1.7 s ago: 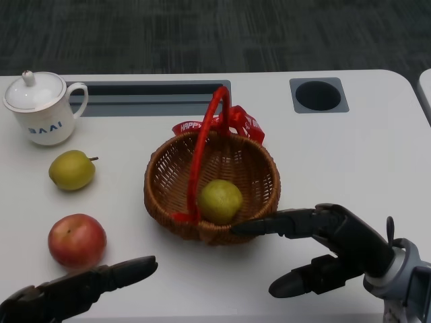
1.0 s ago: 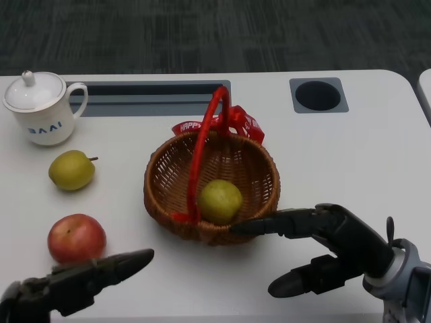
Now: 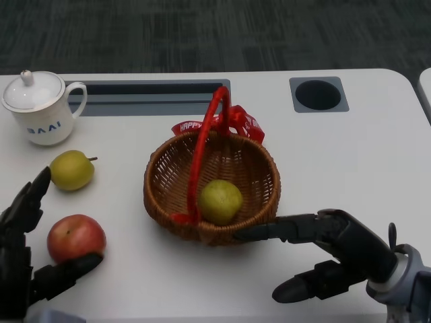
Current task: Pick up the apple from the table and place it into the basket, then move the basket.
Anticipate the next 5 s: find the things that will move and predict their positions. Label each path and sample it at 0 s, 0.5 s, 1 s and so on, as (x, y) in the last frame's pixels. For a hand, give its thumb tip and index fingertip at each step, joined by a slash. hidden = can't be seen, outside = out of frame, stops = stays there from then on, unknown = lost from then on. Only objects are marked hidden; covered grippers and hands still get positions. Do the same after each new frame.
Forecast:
red apple: (77, 242) (69, 235) (61, 229) (58, 221) (77, 209) (117, 183) (147, 161) (161, 150) (178, 173) (200, 178) (200, 180)
green pear: (220, 201) (220, 201) (220, 201) (220, 201) (220, 201) (220, 201) (220, 201) (220, 201) (223, 203) (233, 207) (236, 205)
left robot hand: (103, 256)/(49, 167) (98, 247)/(43, 174) (94, 238)/(37, 182) (94, 230)/(35, 185) (113, 220)/(52, 172) (153, 208)/(98, 136) (181, 194)/(134, 109) (188, 181)/(153, 101) (191, 196)/(173, 119) (193, 198)/(180, 107) (175, 212)/(158, 119)
right robot hand: (272, 296)/(233, 235) (273, 297)/(234, 236) (275, 298)/(235, 238) (276, 299)/(236, 239) (274, 299)/(235, 240) (271, 297)/(232, 242) (269, 297)/(229, 243) (269, 299)/(228, 244) (271, 305)/(229, 248) (270, 307)/(229, 251) (289, 282)/(240, 218)

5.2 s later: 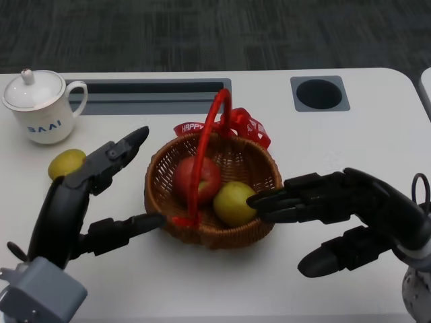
red apple: (197, 181) (197, 181) (197, 182) (193, 186) (190, 192) (209, 191) (216, 216) (204, 207) (226, 161) (277, 120) (286, 114)
wicker basket with red handle: (213, 184) (213, 185) (213, 185) (213, 187) (212, 190) (227, 186) (225, 186) (214, 183) (241, 148) (296, 110) (309, 106)
green pear: (236, 204) (236, 203) (236, 203) (236, 201) (235, 193) (257, 202) (255, 200) (243, 193) (265, 163) (317, 128) (325, 118)
left robot hand: (166, 219)/(147, 127) (159, 233)/(144, 144) (151, 247)/(141, 160) (150, 250)/(142, 165) (154, 239)/(143, 155) (153, 231)/(140, 146) (153, 222)/(137, 135) (152, 232)/(131, 144) (156, 266)/(132, 172) (168, 312)/(143, 215) (179, 322)/(166, 274)
right robot hand: (298, 269)/(246, 201) (290, 260)/(240, 208) (282, 251)/(234, 215) (276, 240)/(230, 214) (273, 229)/(231, 209) (290, 246)/(259, 232) (291, 243)/(256, 229) (272, 232)/(242, 216) (284, 206)/(255, 181) (321, 165)/(292, 135) (325, 159)/(302, 122)

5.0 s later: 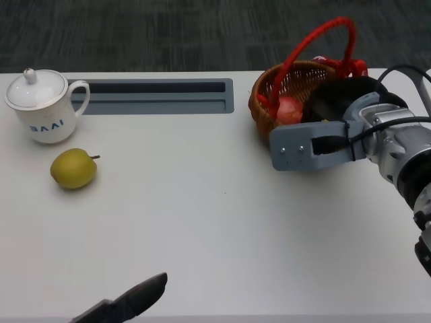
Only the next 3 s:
left robot hand: (179, 322)/(166, 274) (170, 322)/(158, 248) (162, 310)/(148, 230) (154, 297)/(138, 211) (148, 290)/(133, 201) (144, 290)/(132, 203) (141, 291)/(132, 205)
right robot hand: (325, 159)/(302, 122) (315, 159)/(291, 110) (315, 158)/(297, 100) (315, 157)/(304, 90) (305, 175)/(294, 102) (279, 220)/(258, 148) (254, 266)/(223, 194)

